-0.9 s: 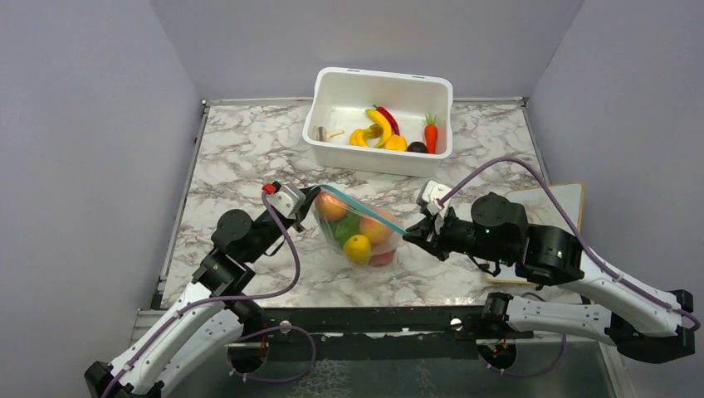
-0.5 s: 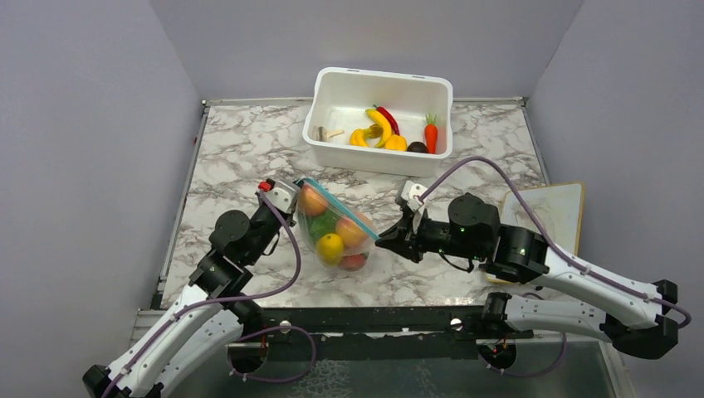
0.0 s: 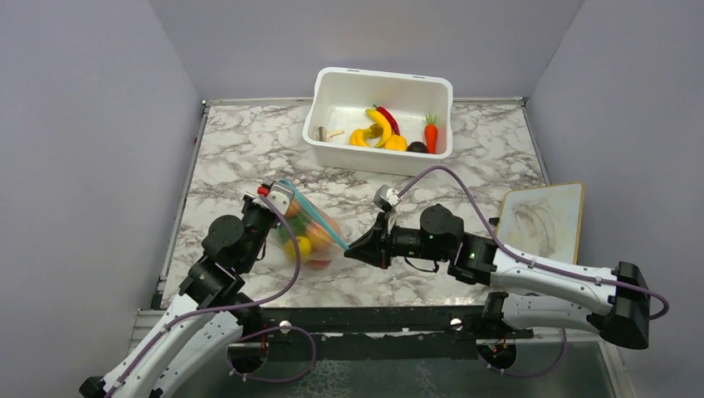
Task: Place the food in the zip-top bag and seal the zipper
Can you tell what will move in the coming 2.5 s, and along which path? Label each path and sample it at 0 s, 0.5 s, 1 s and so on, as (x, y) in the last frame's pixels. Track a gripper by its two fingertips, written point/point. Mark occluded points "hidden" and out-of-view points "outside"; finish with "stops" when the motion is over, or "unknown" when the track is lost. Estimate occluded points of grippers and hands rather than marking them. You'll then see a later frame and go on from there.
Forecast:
zip-top bag of food: (308, 229) (293, 244) (307, 239) (322, 234) (326, 233) (328, 234)
robot's left gripper: (274, 180)/(274, 180) (258, 198)/(258, 198) (274, 188)/(285, 194) (271, 174)/(306, 190) (276, 178)/(311, 193) (276, 175)/(311, 183)
robot's right gripper: (345, 253)/(346, 252) (332, 270)/(332, 269) (348, 260)/(349, 259) (370, 249)/(373, 248) (379, 242)/(396, 238) (386, 215)/(417, 211)

